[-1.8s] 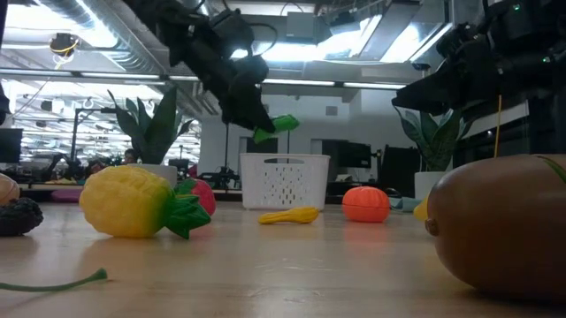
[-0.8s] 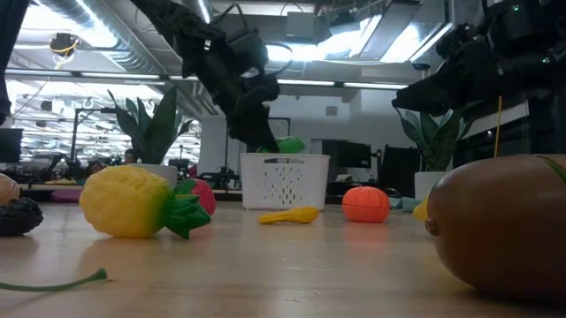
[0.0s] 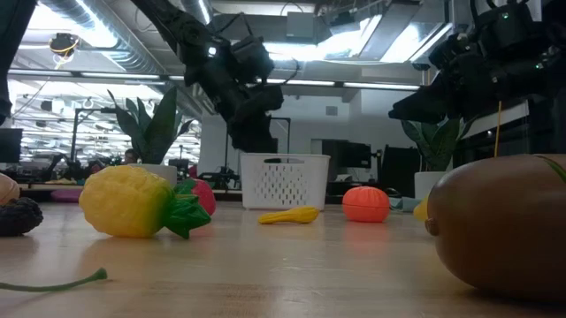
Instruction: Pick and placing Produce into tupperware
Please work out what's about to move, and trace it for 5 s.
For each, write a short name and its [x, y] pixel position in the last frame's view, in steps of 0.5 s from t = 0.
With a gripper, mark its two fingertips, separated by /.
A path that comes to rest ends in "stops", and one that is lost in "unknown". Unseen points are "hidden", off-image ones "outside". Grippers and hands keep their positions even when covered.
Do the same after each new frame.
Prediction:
green toy vegetable: [283, 180] [275, 194] stops
robot's left gripper: [276, 166]/[279, 164] [281, 154]/[282, 153] [286, 110]/[286, 109] [241, 76]/[240, 74] [197, 75]/[197, 74] [190, 72]/[190, 72] [190, 73]/[189, 71] [186, 69]/[183, 65] [187, 70]/[182, 63] [189, 73]/[180, 60] [188, 78]/[178, 66]
robot's right gripper: [394, 109]/[390, 116] [394, 109]/[390, 115] [394, 109]/[390, 116] [394, 109]/[390, 117] [389, 86]/[386, 98] [393, 59]/[386, 74] [409, 53]/[394, 66] [394, 73]/[378, 82] [382, 97]/[371, 103] [372, 121]/[362, 120] [372, 120]/[362, 121]

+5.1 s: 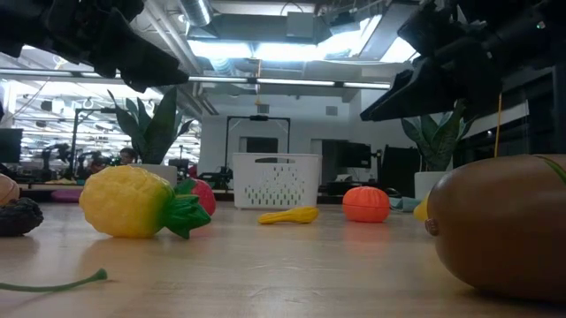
orange toy fruit: [365, 204] [365, 204] [365, 204] [365, 204] [365, 204] [365, 204] [365, 204] [368, 204] [372, 204] [372, 204] [370, 188]
robot's left gripper: [188, 78]/[178, 66] [188, 78]/[178, 66] [188, 78]/[178, 66] [187, 79]/[177, 67] [187, 79]/[177, 67] [187, 79]/[177, 67] [185, 87]/[174, 77] stops
robot's right gripper: [372, 121]/[363, 120] [397, 113]/[369, 117] [396, 113]/[368, 117] [395, 114]/[366, 114] [389, 114]/[363, 114] [388, 125]/[365, 128] [371, 147]/[348, 147] [375, 203]/[355, 195] [376, 228]/[356, 215] [375, 228]/[356, 215] [372, 223]/[358, 213]

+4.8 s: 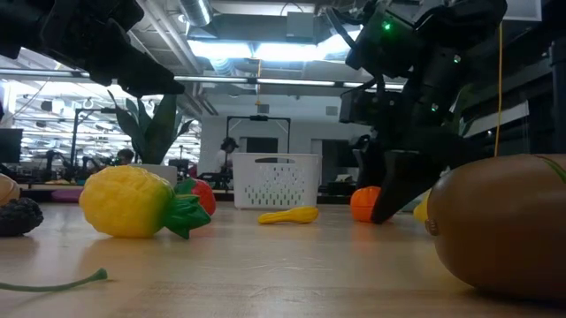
orange toy fruit: [372, 204] [367, 165] [366, 135] [368, 123] [368, 103] [370, 88] [355, 96] [326, 104] [294, 120] [293, 132] [290, 137]
robot's left gripper: [184, 89]/[173, 79] [184, 90]/[172, 79] [183, 92]/[171, 83] [183, 92]/[171, 83] [183, 92]/[171, 82] [183, 92]/[171, 82] [183, 98]/[187, 94] [182, 120]/[189, 119] stops
robot's right gripper: [373, 227]/[358, 216] [357, 176]/[349, 174] [361, 145]/[358, 148] [359, 130]/[358, 134] [361, 97]/[354, 107] [362, 84]/[355, 95] [355, 91]/[354, 100] [309, 107]/[313, 114] [281, 119]/[287, 125] [284, 135]/[289, 142] [284, 134]/[289, 138]

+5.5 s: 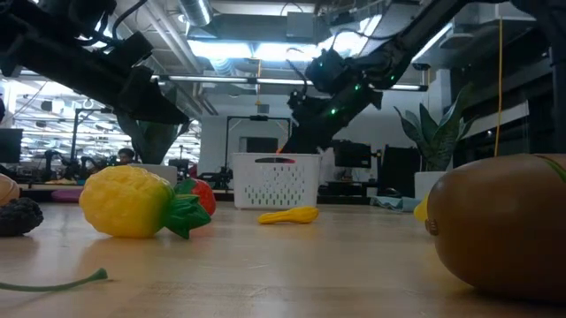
orange toy fruit: [285, 160] [281, 171] [269, 186] stops
robot's left gripper: [181, 121]/[188, 121] [181, 122]/[188, 122] [181, 122]/[188, 122] [180, 111]/[182, 111] [177, 97]/[175, 94] [173, 90]/[160, 80] [178, 63]/[159, 47] [183, 86]/[163, 72] [173, 70]/[148, 44] [168, 81]/[142, 61] [168, 84]/[134, 52]
robot's right gripper: [279, 163]/[285, 165] [280, 171]/[288, 173] [274, 159]/[282, 161] [300, 127]/[304, 133] [370, 96]/[360, 105] [382, 88]/[374, 98] [382, 94]/[374, 103] [383, 97]/[374, 108] stops

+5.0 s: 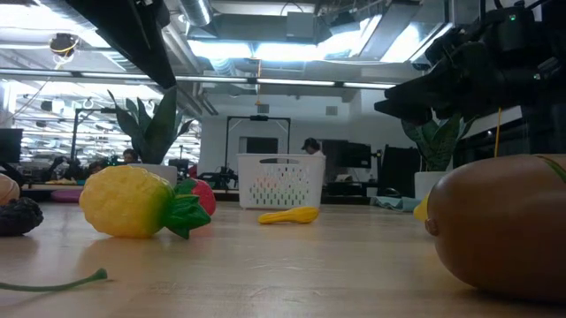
yellow toy pineapple: [141, 203] [141, 203] [141, 203] [141, 203] [141, 203] [144, 204] [130, 191] [149, 130] [163, 89] [172, 62] [177, 46]
robot's left gripper: [168, 84]/[134, 52] [160, 83]/[119, 49] [156, 160]/[115, 161] [147, 208]/[105, 221] [150, 233]/[115, 248] [144, 238]/[113, 249] [136, 234]/[121, 238] [159, 159]/[144, 148] [181, 103]/[172, 87] [194, 76]/[184, 59] [198, 45]/[181, 25]

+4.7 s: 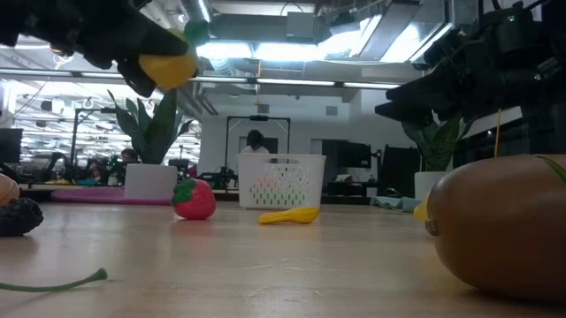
yellow toy pineapple: [173, 56] [179, 39] [188, 57] [198, 74] [211, 89] [235, 104] [261, 112] [264, 120] [262, 118] [265, 127] [267, 134]
robot's left gripper: [197, 69]/[186, 51] [202, 52]/[188, 34] [220, 75]/[217, 64] [217, 93]/[224, 86] [220, 100]/[227, 93] [252, 112]/[259, 107] [273, 119]/[280, 115] [269, 130]/[276, 125] [265, 127]/[271, 122] [267, 128]/[273, 123] [279, 148]/[285, 145]
robot's right gripper: [387, 99]/[376, 112] [387, 98]/[376, 112] [387, 98]/[376, 112] [387, 100]/[377, 113] [388, 102]/[377, 115] [387, 103]/[377, 116] [387, 104]/[377, 117] [388, 106]/[377, 118] [388, 109]/[378, 121] [389, 110]/[378, 122] [389, 116]/[379, 127]

